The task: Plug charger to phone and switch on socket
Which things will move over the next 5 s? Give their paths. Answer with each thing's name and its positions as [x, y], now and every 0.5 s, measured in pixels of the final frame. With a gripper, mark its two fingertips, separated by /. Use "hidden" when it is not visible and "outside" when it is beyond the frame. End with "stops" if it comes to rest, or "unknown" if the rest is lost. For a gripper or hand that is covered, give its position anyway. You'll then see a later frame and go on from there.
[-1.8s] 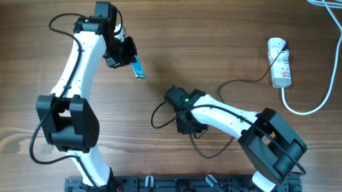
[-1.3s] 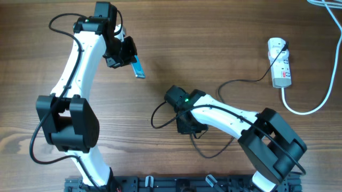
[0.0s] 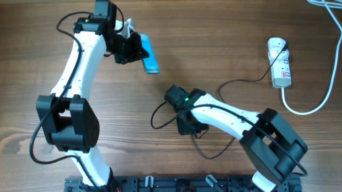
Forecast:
blue Galaxy smartphone: [148, 53] [178, 52] [192, 58] [172, 52] [129, 55] [107, 59] [94, 62] stops
black charger cable: [229, 111] [219, 105] [215, 102] [215, 101] [213, 97] stops
robot's left gripper: [149, 55]/[149, 55] [177, 55]/[178, 55] [191, 63]/[191, 63] [169, 55]/[169, 55] [129, 58]/[130, 58] [99, 63]/[100, 63] [96, 66]/[96, 65] stops
robot's right gripper: [191, 131]/[191, 131] [179, 122]/[179, 122] [182, 112]/[182, 111] [177, 112]/[191, 109] [160, 97]/[179, 94] [152, 97]/[164, 95] [153, 100]/[162, 100] [156, 101]/[163, 100] [158, 98]/[166, 98] [159, 101]/[164, 101] [160, 100]/[164, 100]

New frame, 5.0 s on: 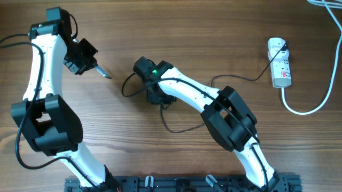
blue Galaxy smartphone: [94, 62] [94, 62] [103, 57] [131, 46] [162, 44] [166, 45] stops
black charger cable: [213, 97] [213, 97] [214, 97] [217, 97] [218, 95] [217, 92] stops
robot's left gripper: [96, 66]/[96, 66] [96, 66]/[96, 66] [98, 65]/[98, 65] [134, 46]/[134, 46] [167, 48]/[167, 48] stops
robot's right gripper: [160, 100]/[164, 100] [162, 100]/[163, 100] [164, 104]/[164, 104] [171, 99]/[171, 98] [172, 91]/[172, 91] [175, 84]/[175, 84] stops

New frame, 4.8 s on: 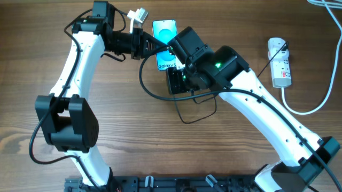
blue Galaxy smartphone: [166, 45] [166, 44] [166, 44] [165, 44] [162, 42] [160, 42] [162, 46] [167, 52] [179, 64] [186, 79] [187, 83]
black charger cable: [216, 91] [216, 91] [216, 90] [215, 89] [215, 89] [214, 88] [213, 91] [213, 93] [216, 96] [219, 100] [220, 100]
robot's left gripper: [167, 48]/[167, 48] [167, 47]/[167, 47] [167, 47]/[167, 47] [166, 47]/[166, 47] [162, 46]/[162, 46] [161, 45]/[161, 45] [162, 48]/[162, 48] [170, 55]/[170, 54] [180, 67]/[180, 67] [184, 80]/[185, 80] [187, 85]/[190, 84]
robot's right gripper: [172, 83]/[173, 83] [172, 83]/[172, 83] [172, 82]/[172, 82] [171, 80]/[171, 80] [167, 77]/[167, 77] [166, 75]/[166, 75] [162, 65]/[163, 65] [161, 67]/[184, 63] [202, 81]/[234, 82] [203, 82]/[235, 86] [203, 82]/[235, 86]

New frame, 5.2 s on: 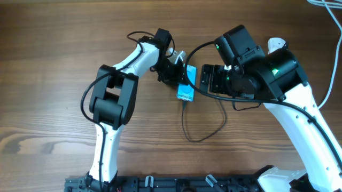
robot's left gripper: [184, 85]/[188, 84] [156, 79]/[176, 75] [102, 38]/[134, 36] stops
robot's right gripper: [203, 82]/[235, 86] [233, 67]/[266, 76] [294, 50]/[318, 68] [300, 53]/[321, 71] [294, 57]/[314, 72] [291, 63]/[310, 78] [291, 64]/[310, 80] [288, 60]/[306, 76] stops

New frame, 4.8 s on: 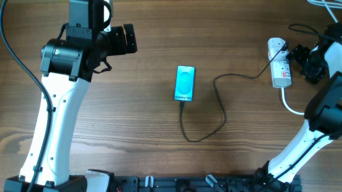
robot's right gripper: [288, 61]/[306, 77] [286, 62]/[303, 78] [294, 67]/[311, 86] [296, 52]/[321, 72] [260, 70]/[289, 79] [254, 68]/[282, 77] [250, 78]/[285, 70] [245, 99]/[279, 91] [249, 97]/[280, 95] stops

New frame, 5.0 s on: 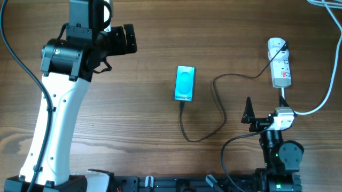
robot's left gripper: [100, 38]/[132, 36] [100, 38]/[132, 36] [100, 59]/[131, 57] [97, 103]/[127, 104] [92, 97]/[122, 99] [83, 96]/[114, 97] [85, 103]/[113, 101] [82, 104]/[111, 101] stops

